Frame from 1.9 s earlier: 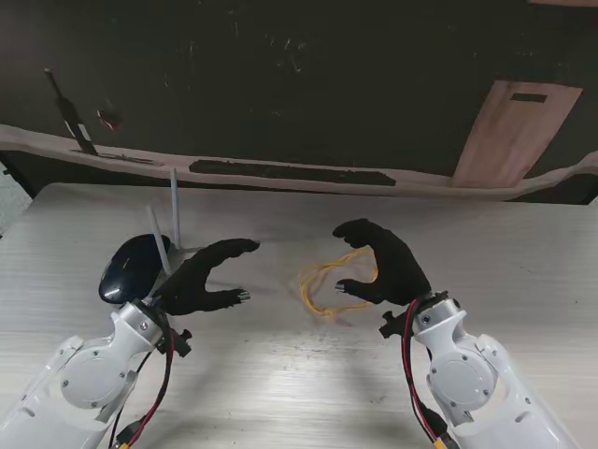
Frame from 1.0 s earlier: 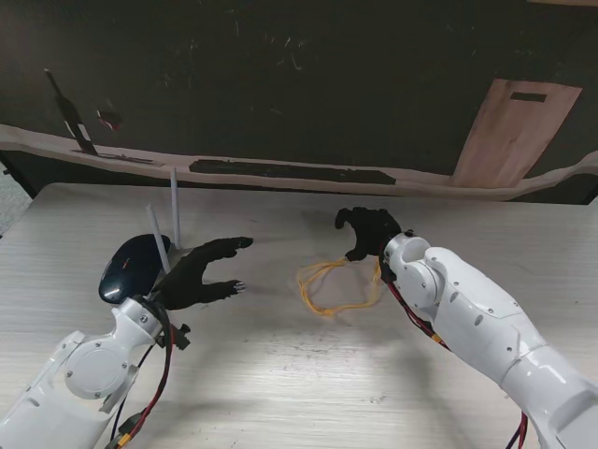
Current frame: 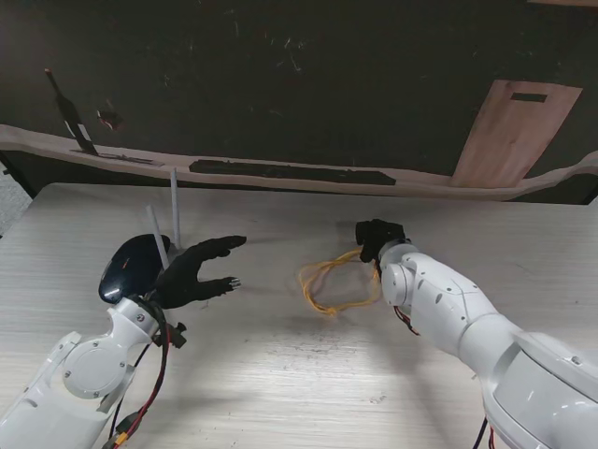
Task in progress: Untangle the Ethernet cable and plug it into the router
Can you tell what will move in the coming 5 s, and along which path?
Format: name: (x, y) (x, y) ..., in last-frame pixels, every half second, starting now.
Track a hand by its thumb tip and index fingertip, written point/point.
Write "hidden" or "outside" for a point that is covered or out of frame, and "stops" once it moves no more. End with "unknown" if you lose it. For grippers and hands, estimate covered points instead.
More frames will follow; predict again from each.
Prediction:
yellow Ethernet cable: (340, 282) (331, 280) (324, 272) (319, 259) (309, 252) (301, 252) (287, 253) (283, 253) (291, 247) (292, 249) (291, 253)
left hand: (239, 283)/(247, 239) (240, 283)/(248, 242) (247, 283)/(253, 243) (265, 278)/(267, 236) (288, 266)/(286, 224) (287, 253)/(284, 226) (258, 244)/(263, 221) (238, 232)/(244, 210) (230, 218)/(228, 201) (231, 220)/(228, 207) (240, 239)/(249, 223)
right hand: (362, 258)/(359, 242) (352, 251)/(348, 238) (341, 240)/(336, 231) (330, 230)/(324, 223) (321, 225)/(313, 217) (311, 229)/(305, 221) (315, 246)/(308, 241) (328, 263)/(322, 258) (351, 268)/(346, 263) (354, 268)/(348, 263) (336, 268)/(331, 266)

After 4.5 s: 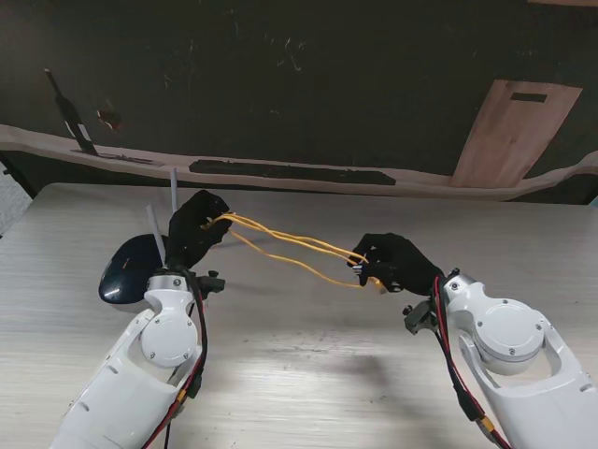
yellow Ethernet cable: (292, 249) (291, 254) (287, 255) (284, 248) (294, 256) (309, 265) (298, 275) (291, 282) (280, 288) (278, 297) (287, 296)
left hand: (231, 220)/(228, 208) (240, 239)/(249, 224) (258, 237)/(260, 225) (259, 235)/(259, 226) (267, 248)/(268, 233) (272, 264)/(274, 238) (277, 261)/(284, 241) (282, 260)/(284, 244) (280, 245)/(282, 235) (269, 233)/(270, 224) (267, 230)/(268, 223)
right hand: (354, 268)/(349, 263) (335, 268)/(331, 266) (310, 265)/(309, 256) (301, 253)/(291, 249) (313, 257)/(304, 255) (320, 258)/(312, 259) (301, 256)/(294, 259) (291, 258)/(283, 257) (289, 260)/(277, 263) (293, 272)/(280, 271) (307, 262)/(298, 259)

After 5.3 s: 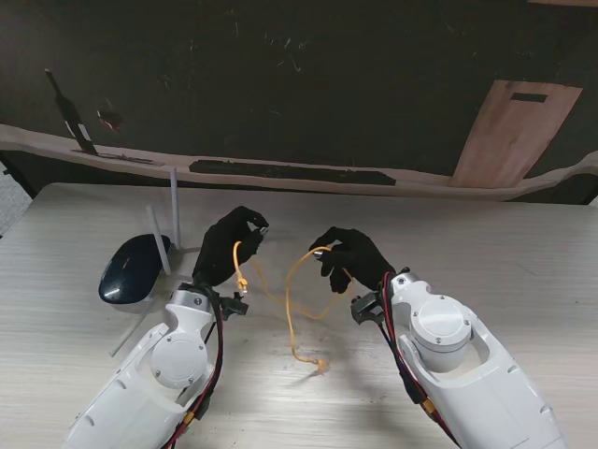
yellow Ethernet cable: (292, 294) (301, 290) (303, 290) (308, 288) (304, 289) (307, 293) (310, 293) (314, 299) (320, 309) (327, 314) (330, 317)
left hand: (266, 229)/(268, 224) (267, 225)/(270, 220) (273, 222)/(276, 217) (279, 223)/(280, 216) (281, 230)/(280, 223) (285, 242)/(284, 231) (284, 237)/(284, 228) (288, 238)/(285, 221) (273, 232)/(278, 217) (266, 231)/(280, 227) (278, 242)/(294, 244)
right hand: (316, 254)/(310, 250) (343, 244)/(339, 222) (331, 249)/(332, 213) (309, 249)/(308, 216) (297, 240)/(292, 225) (288, 245)/(293, 225) (274, 272)/(280, 248) (272, 284)/(273, 272) (283, 278)/(284, 271) (290, 274)/(294, 266) (294, 272)/(296, 268)

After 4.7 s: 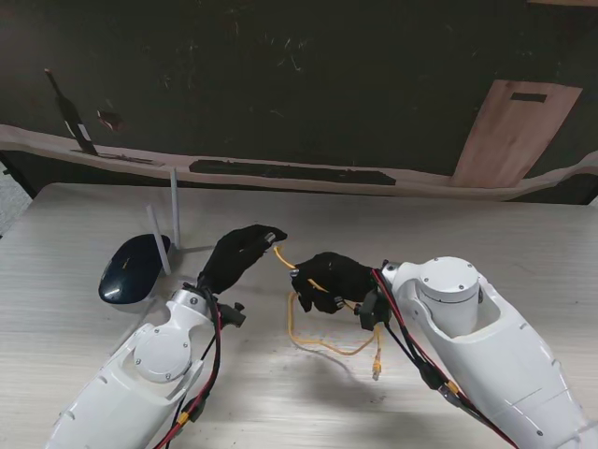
left hand: (272, 237)/(287, 236) (282, 246)/(299, 251) (278, 255)/(292, 256) (279, 271)/(290, 265) (278, 274)/(288, 266) (276, 276)/(286, 267) (275, 278)/(284, 270) (273, 274)/(273, 267) (270, 272)/(264, 265) (269, 275)/(263, 267) (270, 277)/(264, 268)
right hand: (292, 273)/(294, 268) (295, 271)/(297, 268) (302, 258)/(304, 264) (307, 250)/(309, 257) (310, 247)/(312, 256) (313, 244)/(314, 255) (316, 242)/(316, 254) (316, 253)/(314, 255) (312, 268)/(309, 242) (295, 273)/(286, 226) (270, 271)/(265, 224)

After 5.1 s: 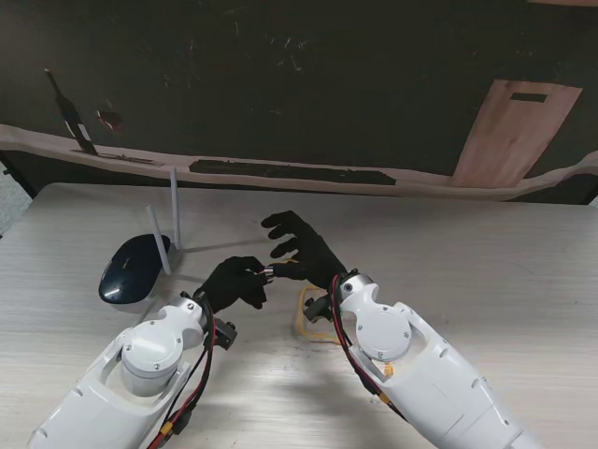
yellow Ethernet cable: (327, 311) (328, 312) (329, 313) (331, 314) (335, 318) (335, 326) stops
left hand: (270, 278)/(264, 268) (272, 281)/(266, 270) (275, 279)/(270, 271) (275, 277)/(271, 270) (270, 271)/(272, 261) (269, 271)/(274, 257) (271, 272)/(274, 262) stops
right hand: (265, 270)/(262, 224) (264, 272)/(262, 249) (275, 270)/(273, 264) (279, 273)/(281, 266) (292, 264)/(293, 258) (292, 266)/(294, 261) (290, 270)/(292, 265) (287, 274)/(283, 264) (286, 274)/(281, 258) (283, 274)/(279, 262) (281, 274)/(278, 265)

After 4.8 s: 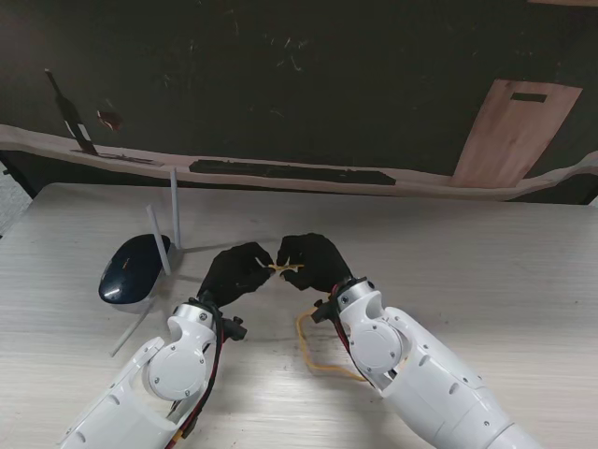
left hand: (273, 271)/(272, 262) (273, 271)/(273, 263) (274, 272)/(273, 264) (267, 263)/(269, 252) (245, 260)/(248, 247) (185, 251)/(180, 231) (138, 255)/(120, 225) (131, 276)/(99, 233) (146, 283)/(115, 239) (154, 283)/(129, 242) (161, 282)/(137, 240)

